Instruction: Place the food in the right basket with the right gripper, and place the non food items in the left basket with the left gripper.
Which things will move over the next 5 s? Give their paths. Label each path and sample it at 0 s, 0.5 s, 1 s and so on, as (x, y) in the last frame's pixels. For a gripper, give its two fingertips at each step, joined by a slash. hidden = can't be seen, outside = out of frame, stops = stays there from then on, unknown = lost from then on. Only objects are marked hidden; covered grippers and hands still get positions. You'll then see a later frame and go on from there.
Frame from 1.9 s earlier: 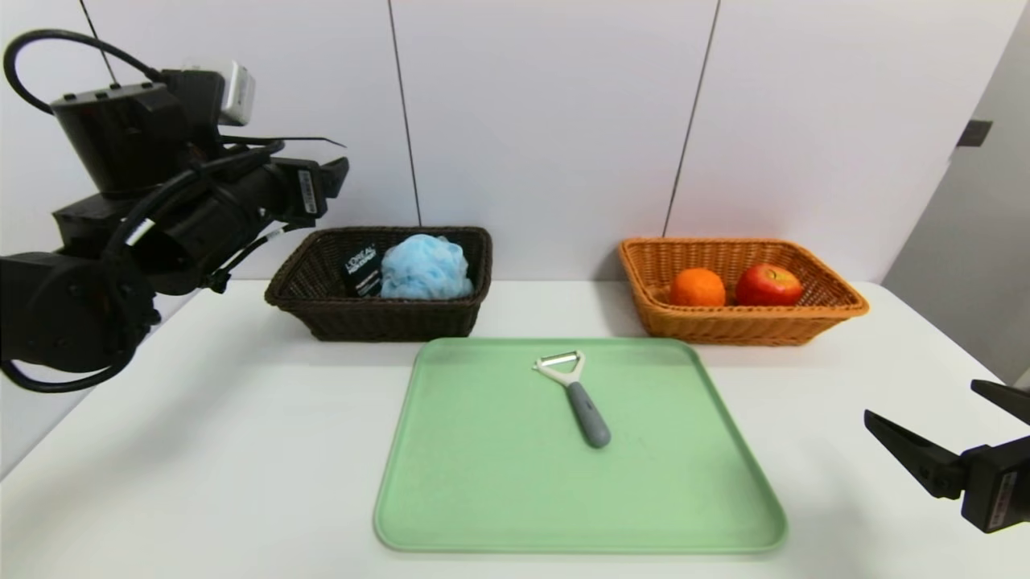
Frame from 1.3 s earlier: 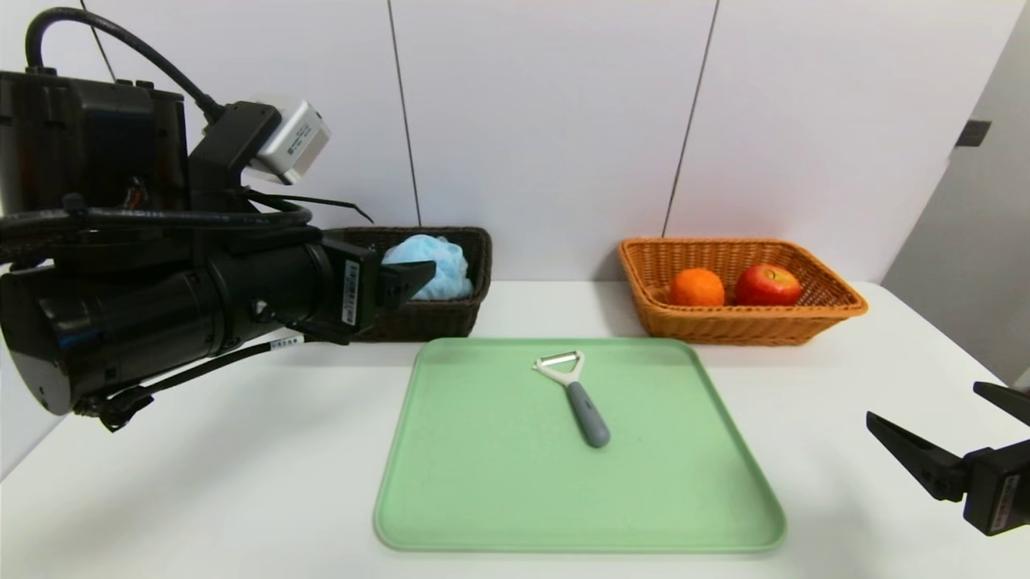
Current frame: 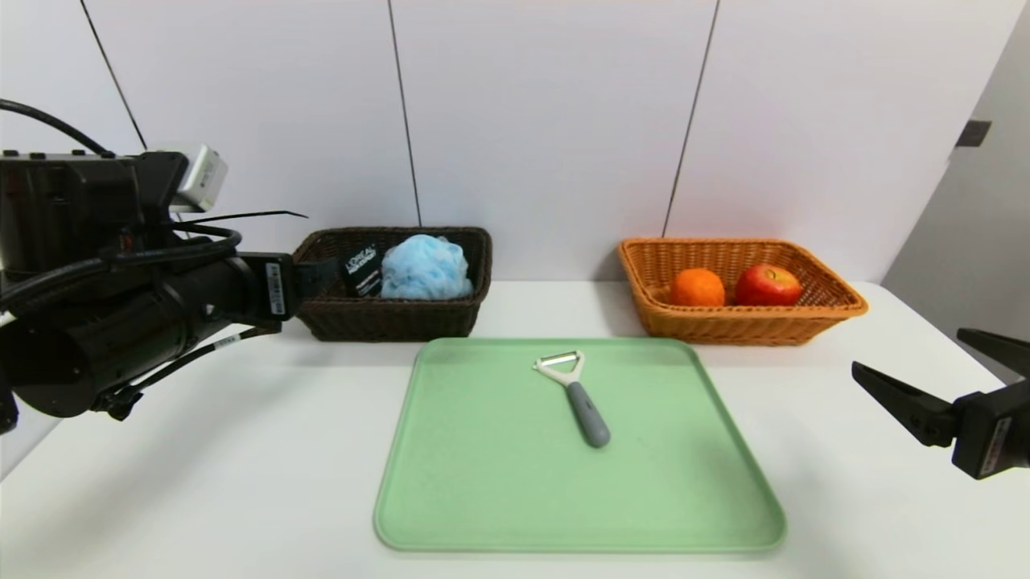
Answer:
peeler with gray handle: (576, 397) (576, 397) (576, 397) (576, 397) (576, 397) (576, 397) (576, 397) (576, 397) (577, 395) (569, 365) (512, 247)
robot's left gripper: (236, 260)/(331, 263) (159, 268)/(265, 275) (138, 302)/(245, 304) (139, 305)/(245, 304) (145, 307)/(248, 306) (141, 309)/(245, 307) (140, 310)/(244, 308) (142, 310)/(245, 309) (141, 310)/(245, 309) (133, 314)/(238, 311) (131, 316)/(236, 313)
robot's right gripper: (869, 375)/(975, 344) (846, 350)/(950, 318) (750, 309)/(838, 272) (597, 329)/(670, 291) (561, 431)/(633, 392) (549, 426)/(616, 394) (559, 415)/(625, 388) (563, 416)/(616, 393) (585, 407)/(594, 403) (580, 386)/(590, 382) (511, 246)/(522, 242)

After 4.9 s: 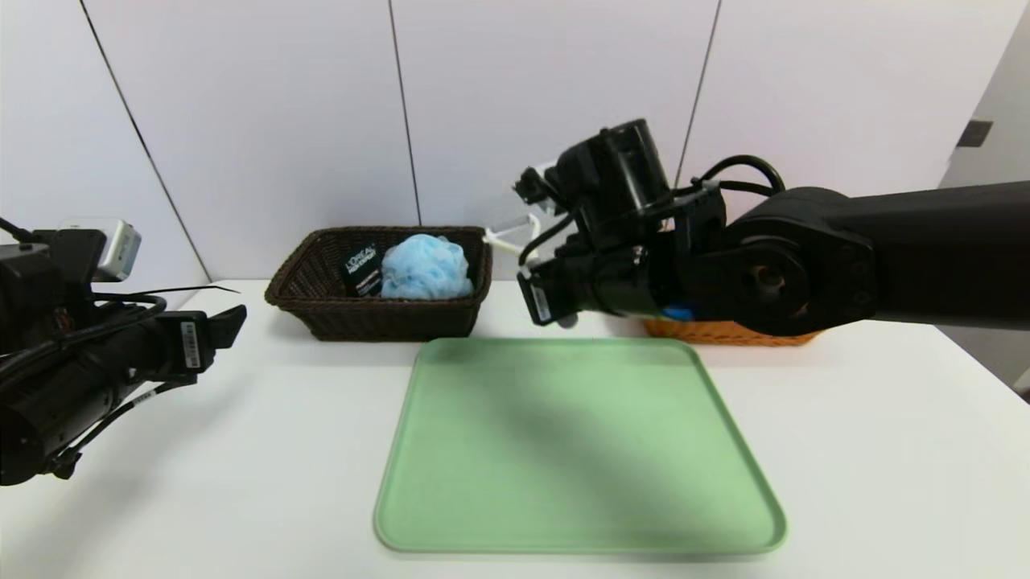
peeler with gray handle: (536, 270) (447, 183) (434, 197) (434, 223) (439, 236) hidden hidden hidden (472, 273) stops
robot's left gripper: (132, 315)/(237, 312) (130, 327)/(236, 325) (135, 334)/(239, 333) (135, 333)/(239, 333) (135, 332)/(239, 331) (133, 328)/(238, 328) (125, 294)/(232, 292) (124, 278)/(231, 276) (167, 258)/(267, 259) (165, 250)/(267, 251) (123, 275)/(235, 278)
robot's right gripper: (542, 285)/(552, 281) (448, 182)/(460, 178) (433, 205)/(443, 201) (436, 238)/(445, 234) (441, 245)/(451, 240) (425, 249)/(468, 230) (449, 196)/(509, 171) (558, 184)/(623, 156) (742, 199)/(829, 170) (899, 229)/(1016, 200) (940, 259)/outside

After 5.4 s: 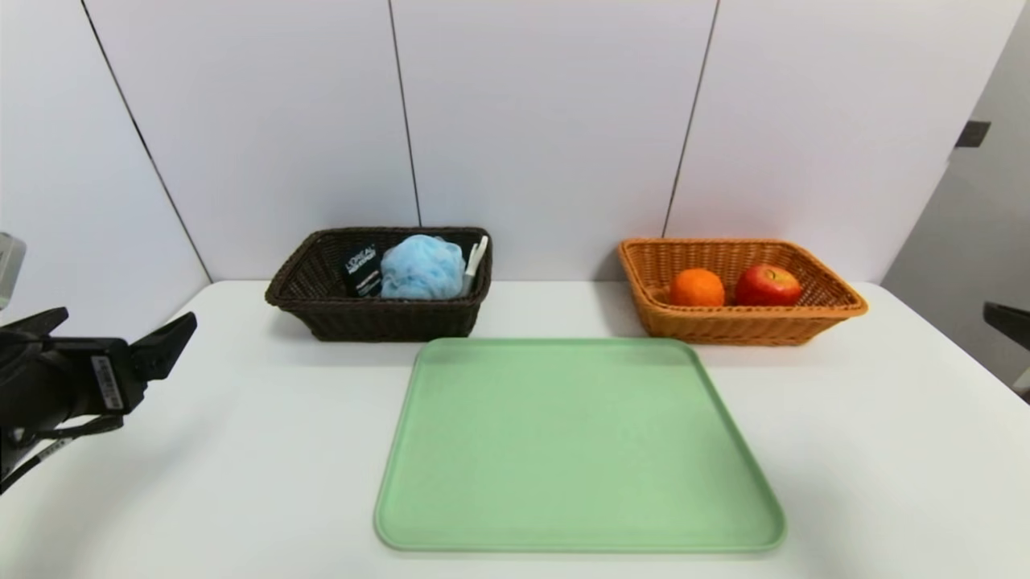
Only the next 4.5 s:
robot's left gripper: (59, 317)/(186, 317) outside/(90, 432) outside/(47, 501) outside/(37, 572) outside outside outside outside outside outside
robot's right gripper: (1006, 312)/outside outside outside outside outside outside outside outside outside outside

